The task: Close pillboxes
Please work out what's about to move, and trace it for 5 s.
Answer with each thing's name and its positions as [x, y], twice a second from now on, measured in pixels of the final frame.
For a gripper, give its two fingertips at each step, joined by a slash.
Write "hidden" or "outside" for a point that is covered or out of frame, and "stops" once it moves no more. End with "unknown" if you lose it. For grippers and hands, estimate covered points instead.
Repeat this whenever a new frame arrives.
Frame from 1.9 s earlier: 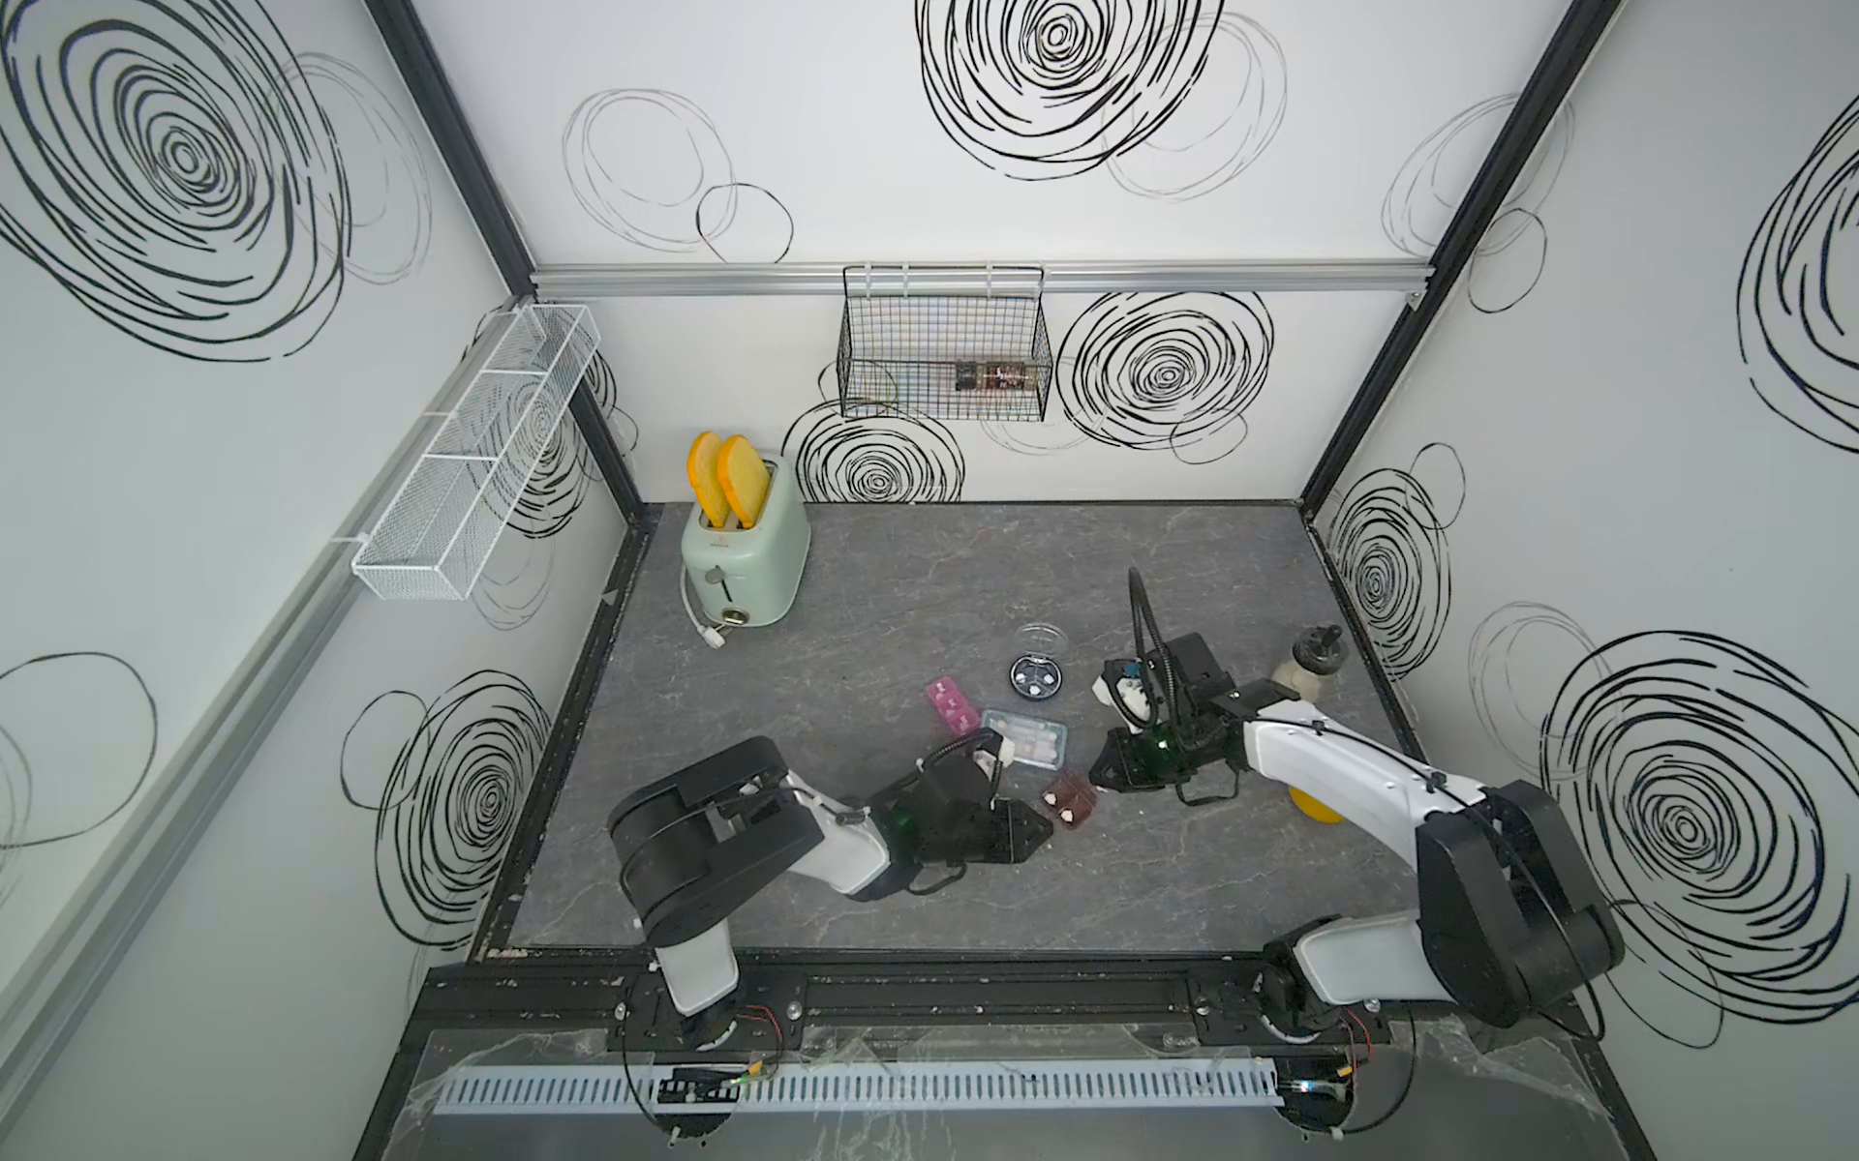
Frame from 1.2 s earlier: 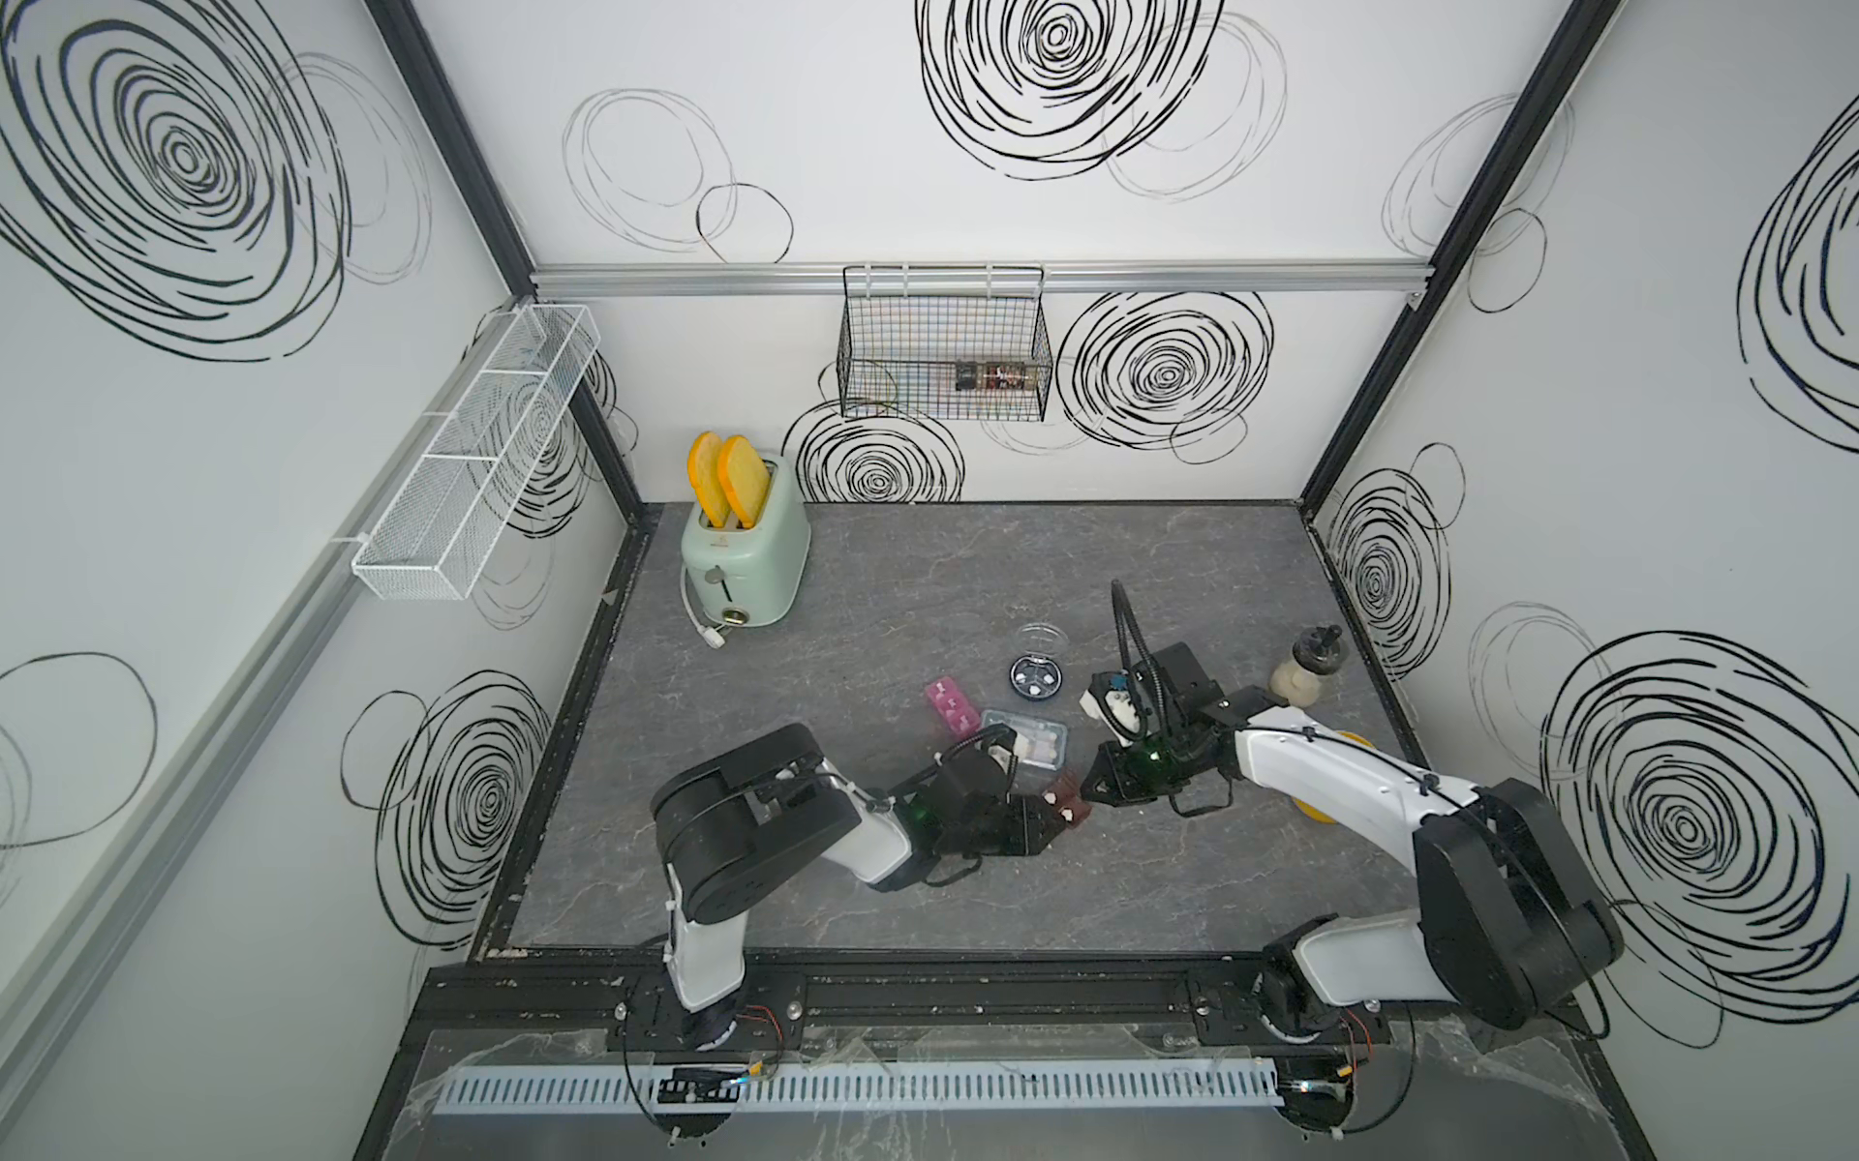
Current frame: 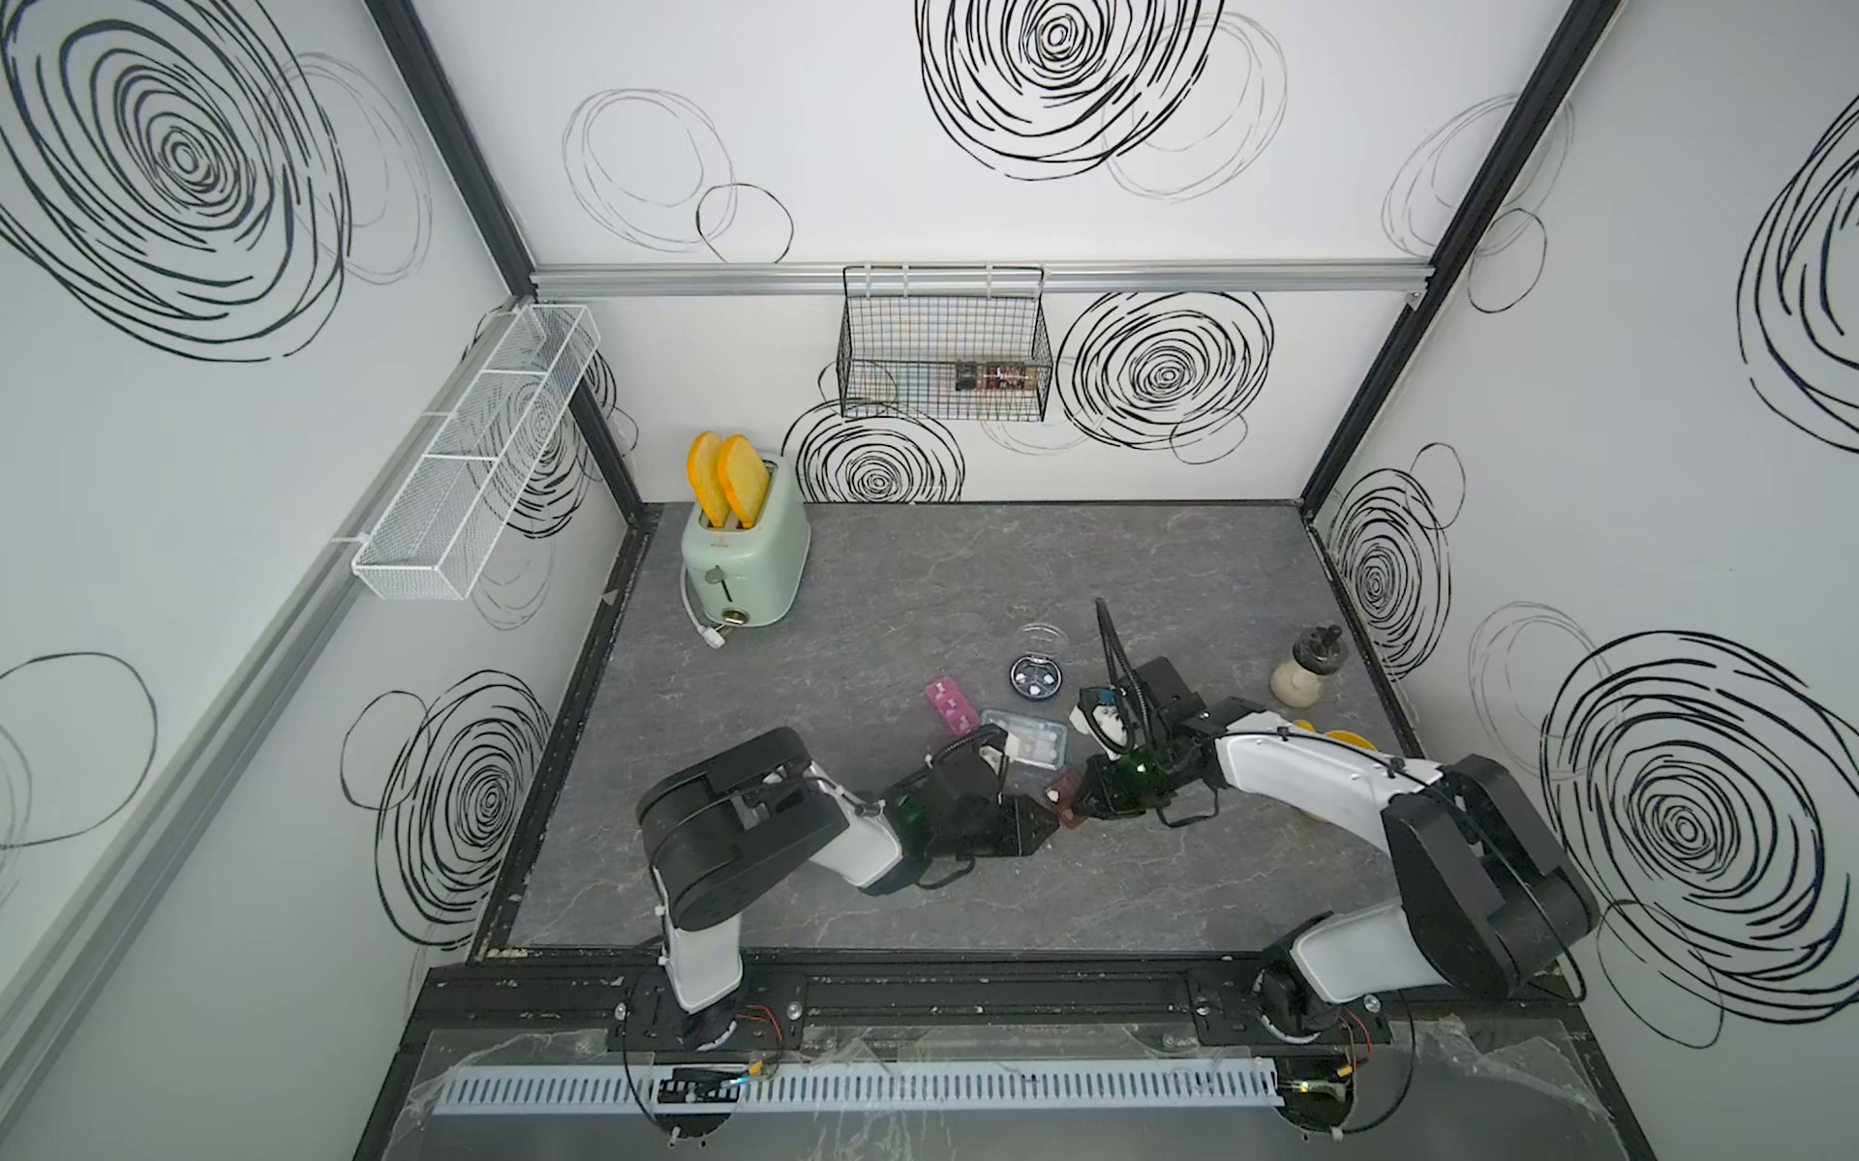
robot's right gripper: [1073, 812]/[1078, 811] [1071, 810]/[1075, 810] [1075, 783]/[1082, 782] [1082, 751]/[1088, 751] [1073, 764]/[1078, 764] [1068, 777]/[1072, 777] [1064, 786]/[1068, 786] stops

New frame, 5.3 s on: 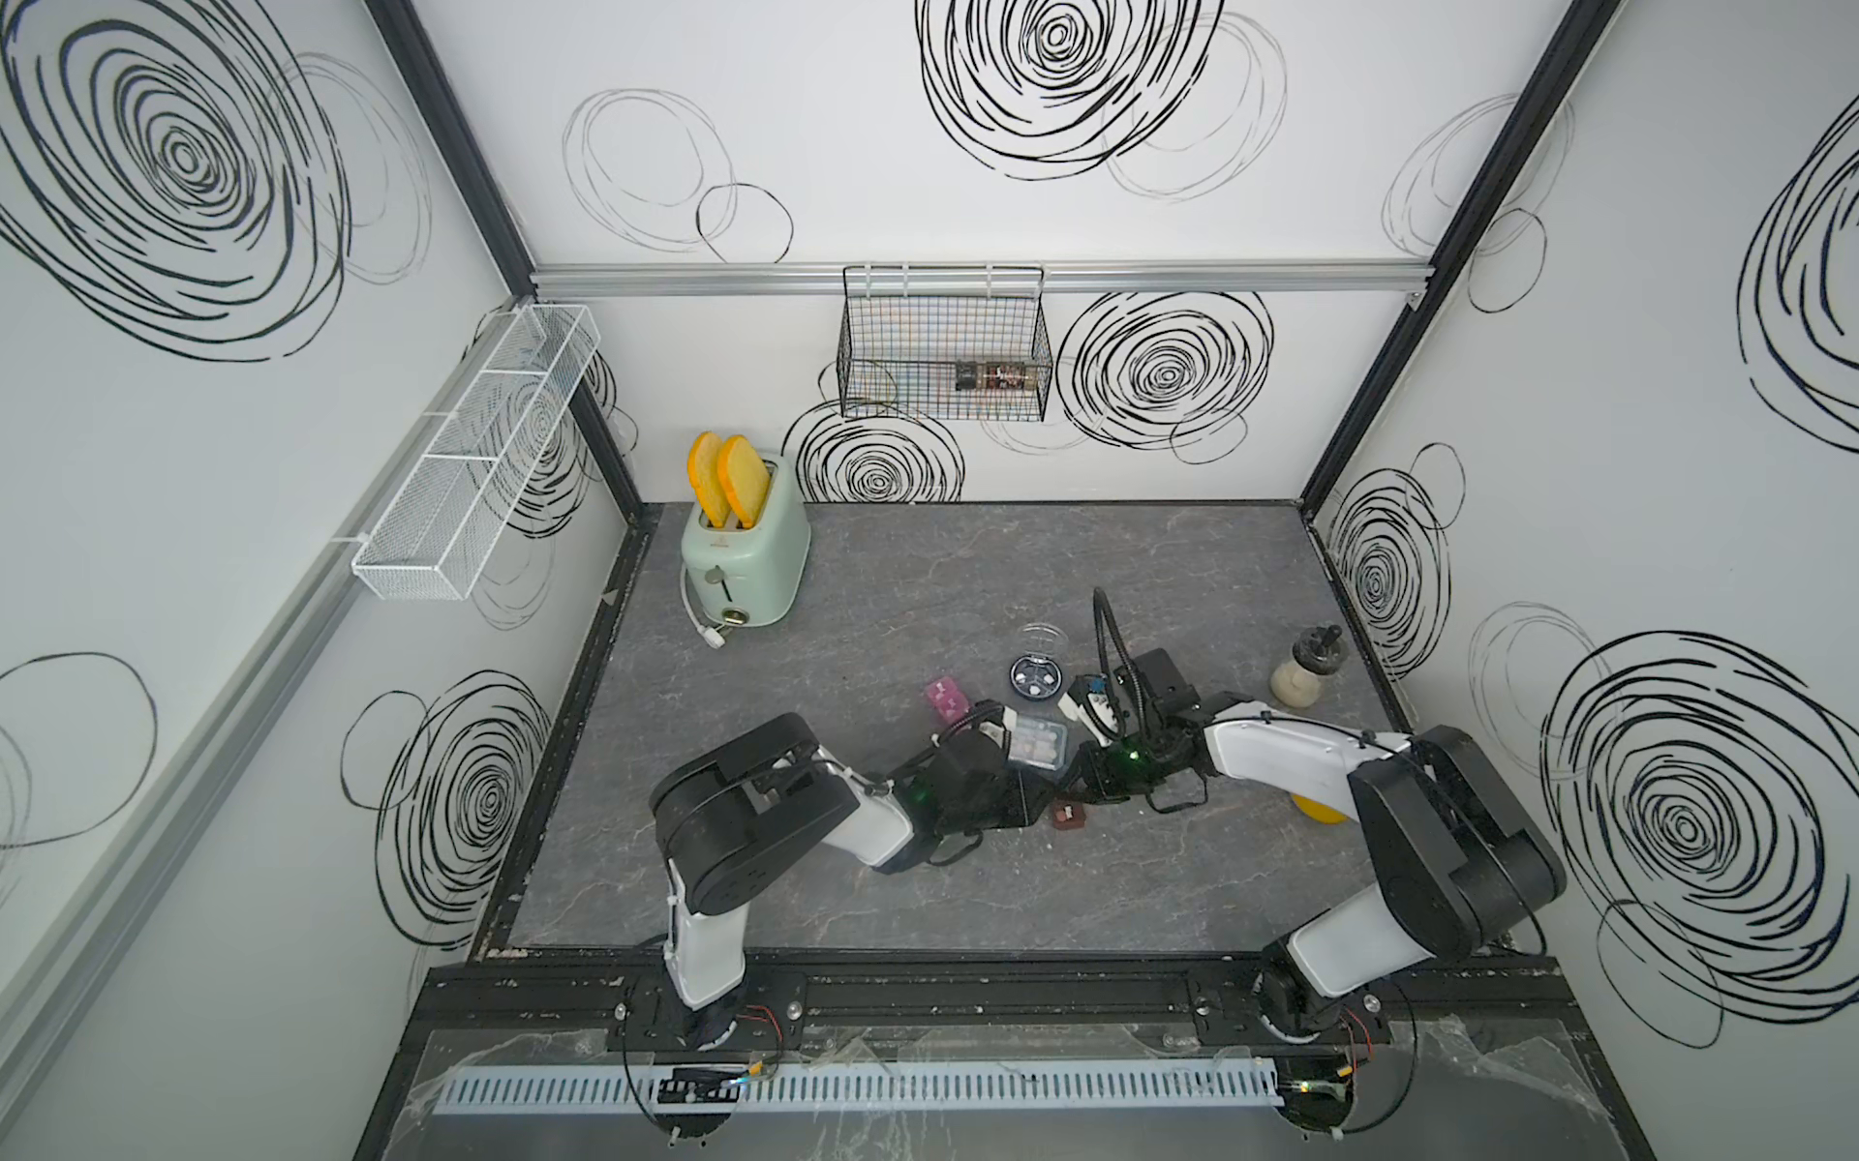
robot's left gripper: [1046, 791]/[1056, 791] [1048, 789]/[1055, 788] [1038, 782]/[1061, 780] [1005, 754]/[1031, 750] [988, 657]/[1014, 653] [992, 678]/[1017, 674] [1004, 676]/[1024, 673] stops
robot's right gripper: [1058, 797]/[1061, 796] [1057, 798]/[1060, 798] [1061, 779]/[1073, 778] [1069, 757]/[1095, 758] [1071, 644]/[1094, 645] [1071, 587]/[1081, 582] [1046, 615]/[1057, 604] [1040, 625]/[1048, 617] [1036, 637]/[1044, 629] [1033, 649]/[1041, 641] [1031, 669]/[1040, 661]

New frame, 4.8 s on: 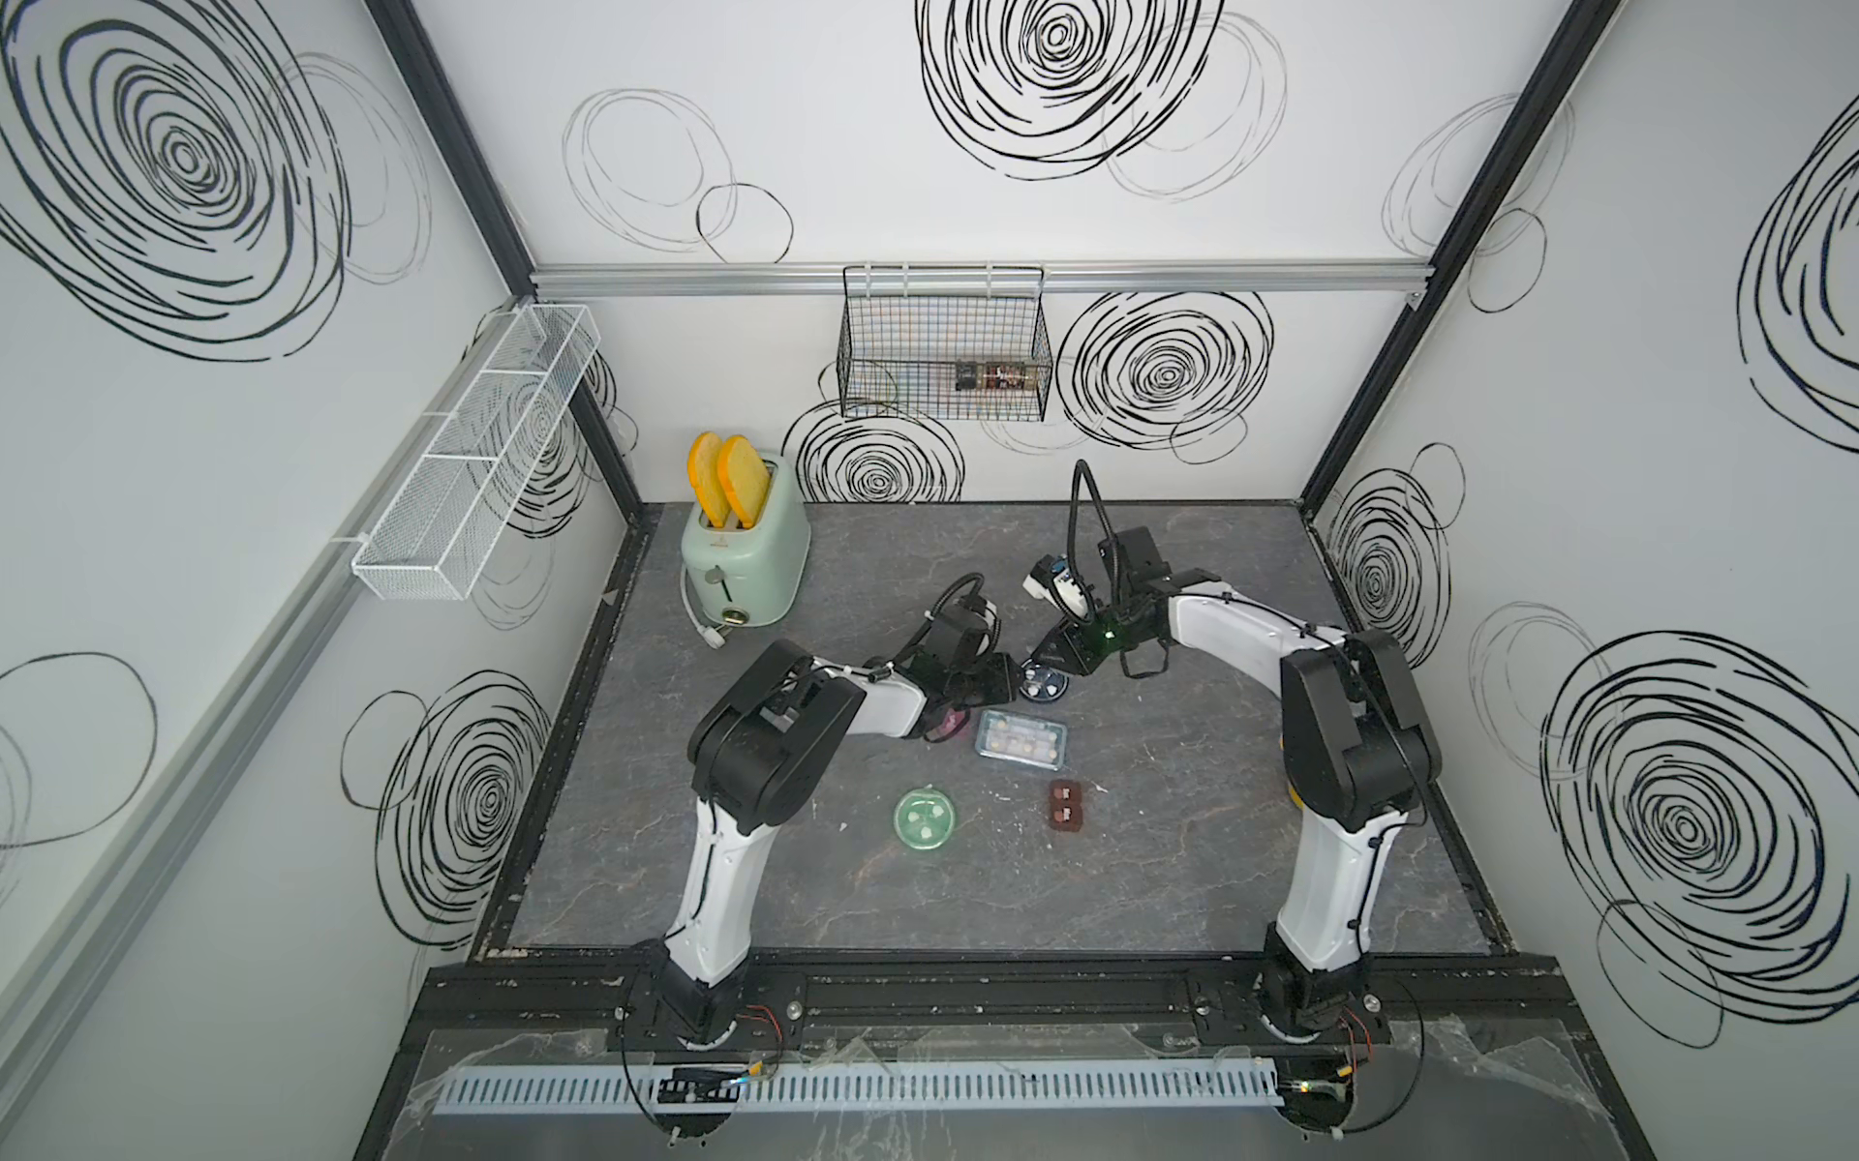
robot's left gripper: [1015, 677]/[1027, 676] [1003, 677]/[1015, 675] [988, 677]/[1001, 674] [985, 679]/[997, 677] [1000, 694]/[1015, 692] [982, 666]/[1009, 664] [804, 604]/[867, 598] [706, 659]/[774, 646] [721, 651]/[789, 646] stops
robot's right gripper: [1033, 660]/[1041, 652] [1029, 669]/[1038, 662] [1021, 682]/[1033, 674] [1016, 696]/[1028, 688] [1019, 695]/[1030, 688] [1031, 677]/[1047, 670] [1147, 654]/[1208, 650] [1175, 667]/[1242, 667] [1187, 657]/[1255, 658] stops

